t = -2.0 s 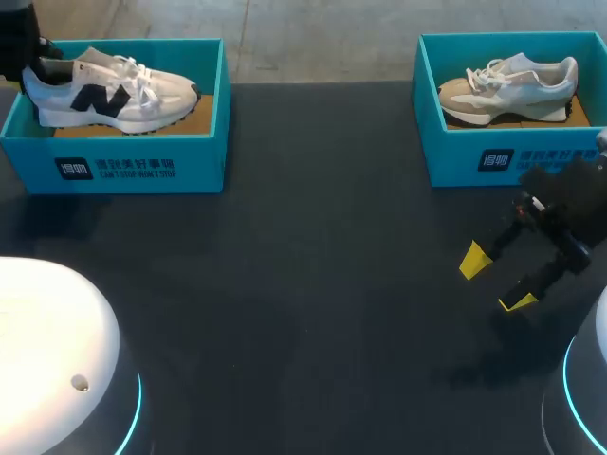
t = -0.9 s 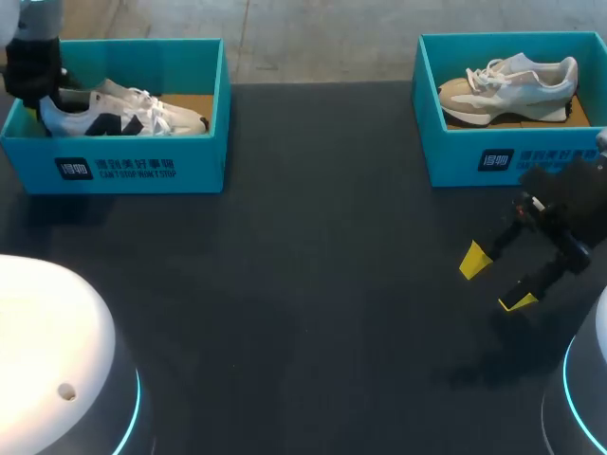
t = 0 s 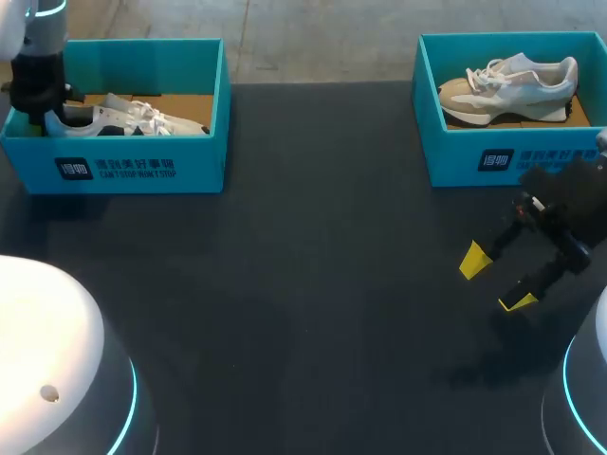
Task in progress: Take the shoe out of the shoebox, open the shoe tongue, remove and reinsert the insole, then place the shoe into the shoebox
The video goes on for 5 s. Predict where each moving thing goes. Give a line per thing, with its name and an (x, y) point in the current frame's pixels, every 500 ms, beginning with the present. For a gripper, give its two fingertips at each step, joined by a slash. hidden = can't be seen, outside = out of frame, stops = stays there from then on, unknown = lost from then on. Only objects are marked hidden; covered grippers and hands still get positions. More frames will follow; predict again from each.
robot's left gripper: (54, 135)/(45, 134) (58, 137)/(50, 136) (65, 139)/(44, 136) (66, 136)/(40, 132) (77, 129)/(32, 126) (66, 103)/(20, 102) (58, 90)/(8, 90) (40, 86)/outside (32, 93)/outside stops
robot's right gripper: (466, 278)/(501, 306) (466, 278)/(501, 306) (466, 278)/(501, 306) (466, 278)/(501, 306) (466, 278)/(501, 306) (466, 278)/(501, 306) (466, 278)/(501, 306) (466, 278)/(501, 306) (466, 278)/(501, 306) (466, 277)/(500, 302) (476, 219)/(517, 236)

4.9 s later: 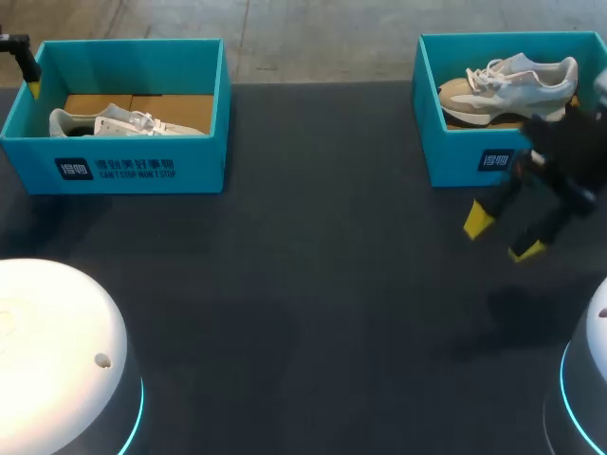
robot's right gripper: (471, 235)/(511, 254) (494, 168)/(541, 176) (498, 133)/(548, 134) (500, 126)/(551, 125) (525, 96)/(581, 84) (529, 76)/(581, 60) (531, 68)/(582, 54) (543, 52)/(594, 39) (536, 57)/(584, 45) (538, 57)/(585, 46) (542, 63)/(587, 53)

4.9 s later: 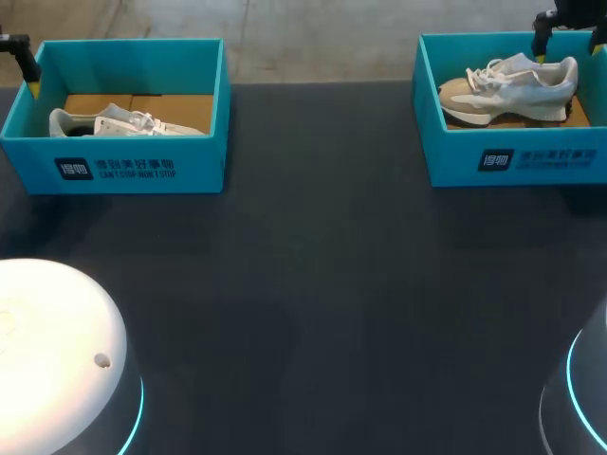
robot's right gripper: (542, 61)/(588, 52) (538, 68)/(582, 59) (540, 69)/(583, 59) (548, 72)/(586, 63) (547, 75)/(589, 65) (548, 79)/(590, 69) (549, 83)/(588, 74) (555, 86)/(586, 79) (555, 90)/(583, 83) (560, 91)/(577, 87) (559, 91)/(577, 87)

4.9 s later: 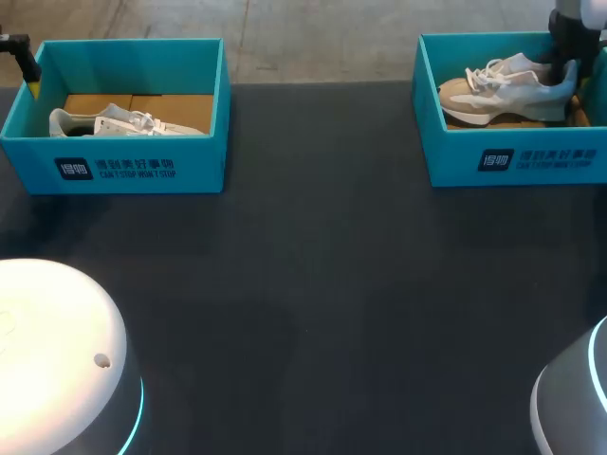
white and beige sneaker: (511, 91) (511, 91) (510, 91) (508, 89) (513, 80) (518, 65) (522, 50) (526, 34) (530, 15) (515, 11) (489, 33)
robot's right gripper: (560, 91)/(577, 87) (558, 89)/(576, 85) (564, 89)/(572, 87) (565, 86)/(573, 84) (575, 76)/(583, 73) (587, 66)/(593, 64) (593, 52)/(600, 50) (602, 35)/outside outside outside (581, 21)/(590, 18)

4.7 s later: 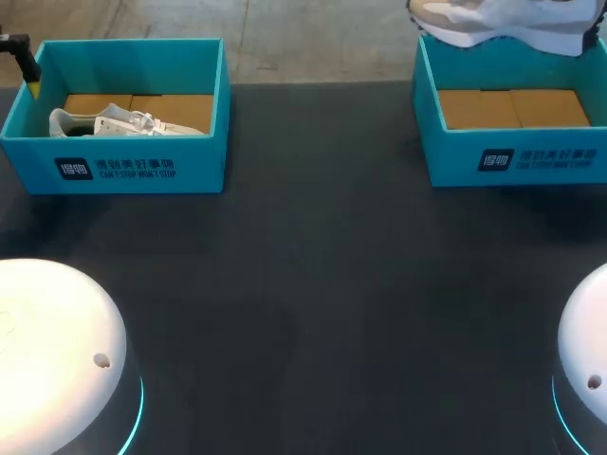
white and beige sneaker: (506, 11) (477, 47) (448, 83) (422, 115) (406, 134) (370, 170) (325, 211) (306, 234) (304, 242) (306, 253) (310, 266)
robot's right gripper: (597, 9)/(605, 6) (574, 34)/(583, 31) (546, 89)/(556, 87) (512, 138)/(522, 136) (508, 144)/(518, 142) (463, 185)/(472, 184) (415, 225)/(423, 223) (395, 250)/(403, 249) (394, 252)/(402, 251) (391, 269)/(399, 268) (394, 282)/(402, 281)

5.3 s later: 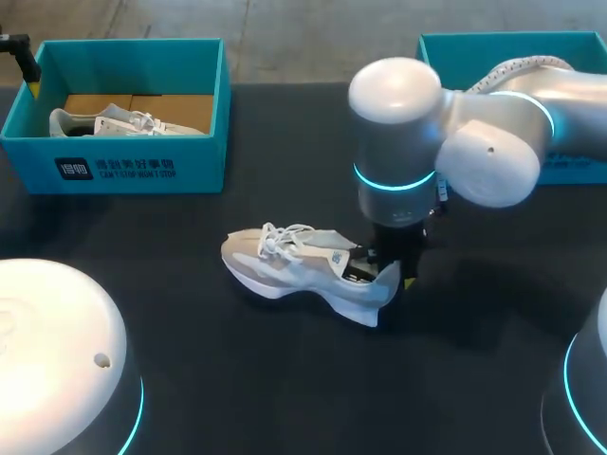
robot's right gripper: (394, 286)/(401, 285) (391, 285)/(398, 284) (390, 287)/(397, 286) (390, 292)/(397, 291) (382, 290)/(396, 289) (360, 285)/(410, 281) (355, 263)/(409, 258) (358, 250)/(411, 237) (360, 250)/(407, 230) (361, 255)/(402, 231) (364, 249)/(405, 226)

